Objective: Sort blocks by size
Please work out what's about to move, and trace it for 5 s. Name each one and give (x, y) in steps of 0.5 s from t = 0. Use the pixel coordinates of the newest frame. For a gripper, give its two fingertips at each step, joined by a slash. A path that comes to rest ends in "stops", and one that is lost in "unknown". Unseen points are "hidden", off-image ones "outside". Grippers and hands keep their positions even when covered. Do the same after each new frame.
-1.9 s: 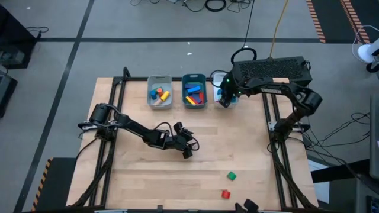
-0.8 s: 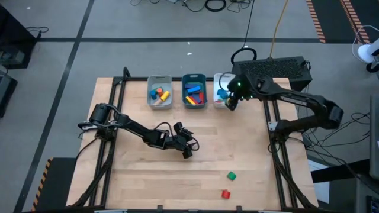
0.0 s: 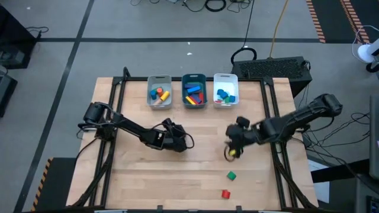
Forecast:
robot's left gripper: (182, 125)/(187, 133) (175, 120)/(181, 127) (176, 121)/(182, 130) (177, 121)/(183, 129) (180, 122)/(187, 130) (182, 124)/(188, 132) (185, 126)/(190, 134) (186, 127)/(191, 136) stops
robot's right gripper: (225, 141)/(227, 133) (229, 166)/(229, 157) (229, 178)/(231, 171) (230, 178)/(233, 171) (228, 166)/(229, 162) (224, 133)/(225, 129) (219, 94)/(221, 91) (220, 90)/(223, 88) (219, 92)/(222, 88) (220, 96)/(225, 90) (220, 108)/(224, 100)

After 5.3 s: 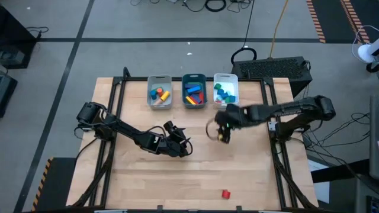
robot's right gripper: (217, 129)/(220, 120) (217, 152)/(219, 142) (219, 168)/(221, 159) (219, 187)/(221, 177) (222, 193)/(225, 183) (226, 195)/(228, 185) (227, 195)/(228, 184) (224, 193)/(223, 186) (222, 190)/(222, 187) stops

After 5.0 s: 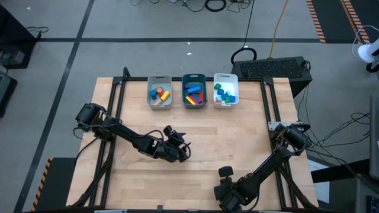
red cube: hidden hidden hidden hidden hidden hidden (220, 144) (217, 123) hidden (229, 87) (229, 86)
robot's right gripper: (222, 189)/(221, 185) (224, 195)/(224, 184) (224, 194)/(228, 183) (226, 190)/(229, 183) (227, 182)/(228, 177) (226, 169)/(228, 164) (220, 147)/(223, 142) (219, 126)/(221, 122) (223, 103)/(226, 99) (230, 91)/(234, 89) (228, 89)/(232, 87)

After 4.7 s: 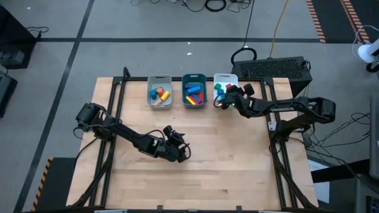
robot's left gripper: (185, 135)/(190, 144) (186, 133)/(190, 142) (186, 131)/(190, 140) (186, 131)/(190, 140) (185, 127)/(190, 135) (185, 127)/(190, 135) (190, 127)/(195, 135) (192, 130)/(196, 139) (195, 138)/(196, 141) (183, 136)/(183, 137) (161, 126)/(161, 126)
robot's right gripper: (228, 89)/(232, 87) (229, 88)/(233, 86) (224, 92)/(228, 90) (221, 92)/(226, 88) (218, 91)/(222, 87) (212, 115)/(212, 115) (208, 141)/(208, 141) (210, 158)/(210, 158) (209, 152)/(209, 152) (220, 146)/(220, 146) (228, 132)/(228, 132)

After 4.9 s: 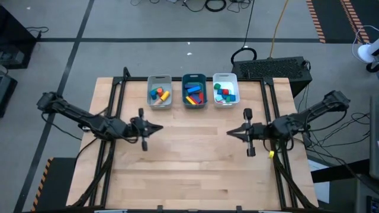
robot's left gripper: (164, 128)/(164, 128) (156, 122)/(156, 122) (150, 120)/(150, 120) (148, 119)/(148, 120) (146, 120)/(146, 121) (147, 123)/(147, 124) (146, 131)/(146, 132) (147, 132)/(147, 133) (148, 133)/(148, 133) (147, 127)/(147, 127) (149, 123)/(149, 124)
robot's right gripper: (227, 133)/(227, 133) (223, 126)/(223, 126) (233, 123)/(233, 123) (240, 124)/(240, 124) (240, 127)/(240, 127) stops

